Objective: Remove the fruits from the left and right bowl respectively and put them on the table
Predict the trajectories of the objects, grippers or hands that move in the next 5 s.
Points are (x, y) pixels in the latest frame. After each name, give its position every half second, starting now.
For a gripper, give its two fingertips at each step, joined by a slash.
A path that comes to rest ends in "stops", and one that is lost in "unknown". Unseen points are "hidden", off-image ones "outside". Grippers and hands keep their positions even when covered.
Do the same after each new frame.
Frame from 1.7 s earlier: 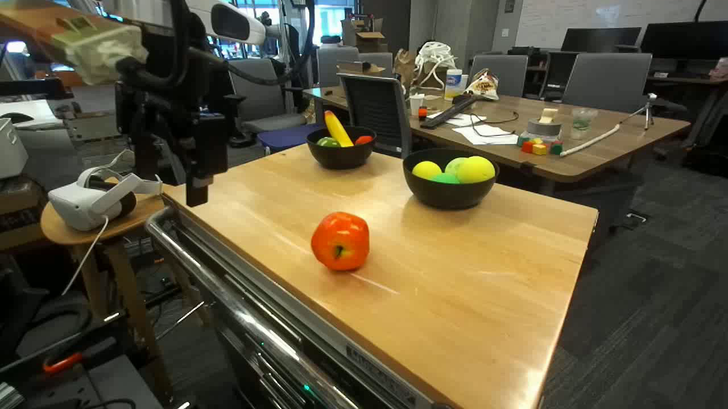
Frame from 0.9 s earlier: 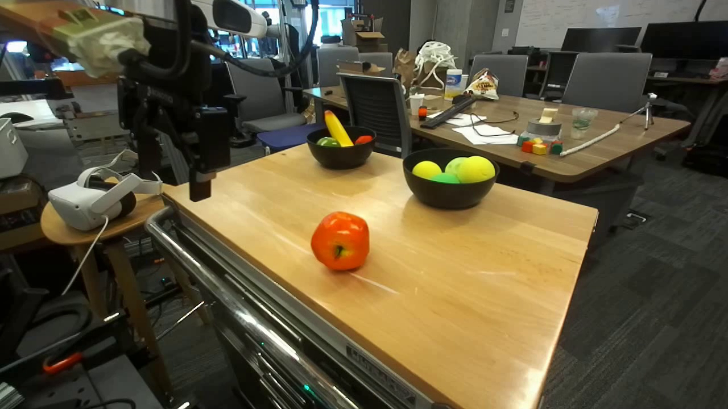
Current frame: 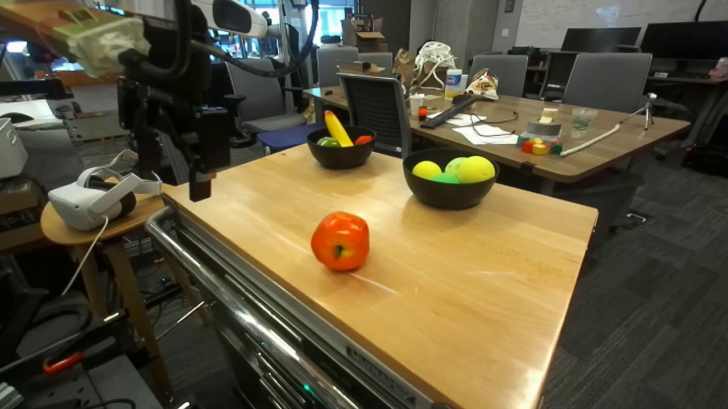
gripper: (200, 198)/(153, 173) (256, 148)/(206, 143) (297, 143)/(251, 144) (320, 109)/(276, 116) (346, 107)/(306, 115) (355, 108)/(318, 116) (343, 104)/(308, 113) (347, 114)/(315, 122) (341, 120)/(322, 125) (338, 122)/(327, 125) (330, 89)/(320, 94)

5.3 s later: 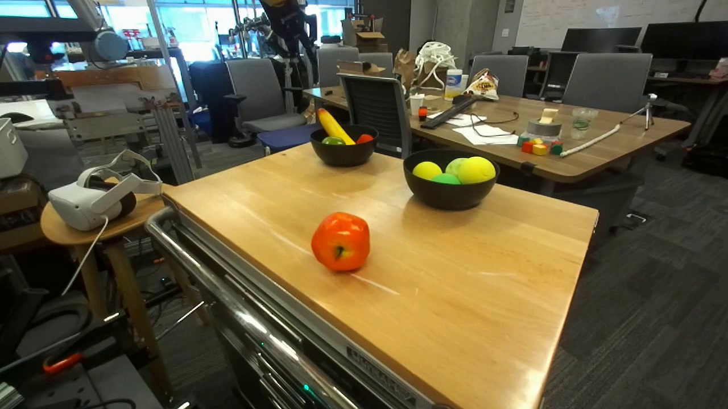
yellow banana: (334, 130) (335, 131) (336, 131) (336, 131) (336, 131) (336, 131) (336, 131) (337, 131) (342, 130) (347, 126) (325, 108)
gripper: (315, 64)/(306, 71) (303, 69)/(290, 78) (319, 68)/(293, 83) (361, 78)/(326, 90) (357, 88)/(324, 101) (350, 110)/(320, 121) (352, 116)/(322, 126) (351, 127)/(324, 135) (343, 139)/(330, 142) (347, 127)/(334, 132) (332, 100)/(317, 105)

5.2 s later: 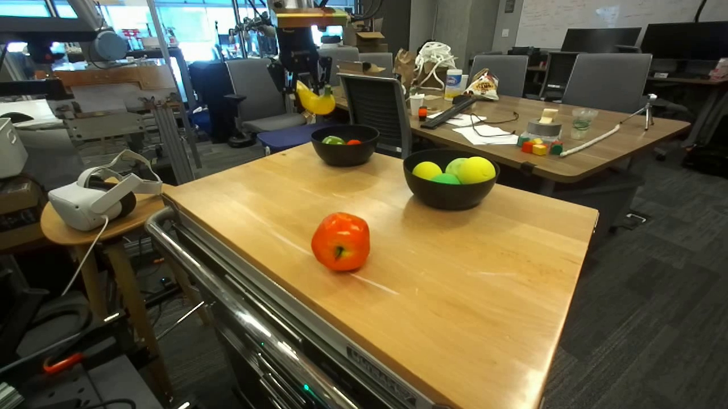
yellow banana: (315, 100) (291, 145) (270, 166) (247, 173) (239, 176) stops
dark green lime: (333, 147) (333, 147) (333, 147) (333, 147) (333, 147) (333, 147) (333, 147) (334, 147) (344, 145) (353, 144) (353, 144)
gripper: (319, 108)/(302, 111) (301, 155)/(283, 157) (281, 173)/(265, 175) (289, 140)/(256, 149) (340, 75)/(306, 98) (371, 94)/(337, 115) (376, 97)/(343, 115) (378, 127)/(346, 137) (378, 135)/(347, 141) (370, 141)/(340, 146) (362, 142)/(346, 144)

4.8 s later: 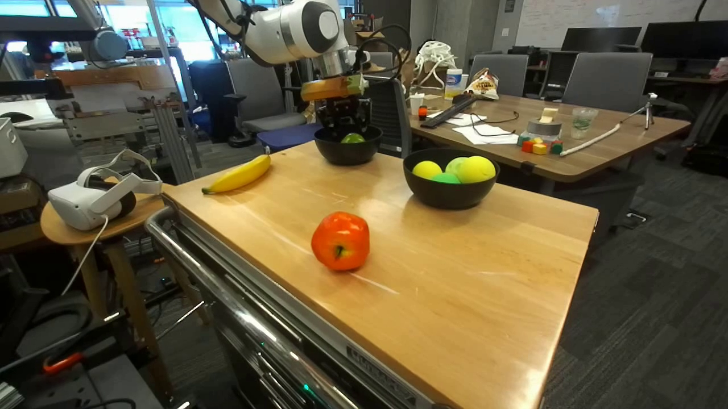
small red strawberry: (354, 143) (354, 130) (322, 89) (285, 125) (270, 152) (267, 169) (264, 186) stops
gripper: (363, 142)/(343, 145) (363, 131)/(347, 134) (333, 78)/(316, 86) (286, 108)/(269, 115) (274, 178)/(255, 185) (283, 137)/(247, 154) (310, 57)/(275, 79) (320, 77)/(286, 96) (306, 108)/(272, 122) (357, 92)/(324, 108) (356, 106)/(324, 121)

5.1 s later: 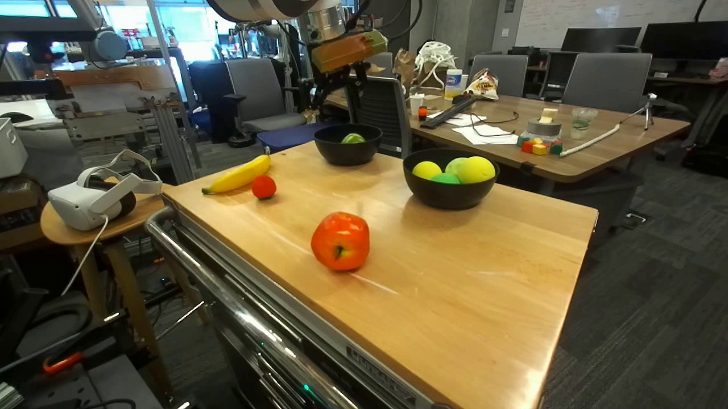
dark green lime: (353, 144) (352, 144) (347, 145) (339, 148) (322, 142) (299, 133) (277, 123) (261, 148) (254, 168) (259, 174) (255, 174)
gripper: (356, 109)/(325, 123) (363, 123)/(332, 136) (359, 143)/(329, 153) (349, 154)/(326, 160) (346, 133)/(323, 141) (336, 82)/(311, 95) (296, 117)/(267, 127) (279, 151)/(249, 158) (271, 171)/(241, 175) (289, 149)/(248, 163) (331, 62)/(293, 91)

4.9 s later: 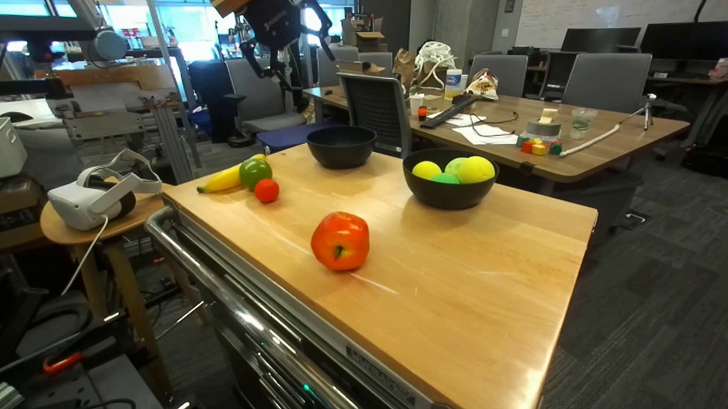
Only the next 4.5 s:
gripper: (331, 62)/(293, 91) (329, 75)/(291, 102) (399, 65)/(353, 96) (437, 76)/(383, 104) (436, 88)/(382, 111) (456, 129)/(406, 147) (495, 134)/(446, 161) (500, 147)/(455, 172) (494, 166)/(472, 178) (480, 175)/(471, 179)

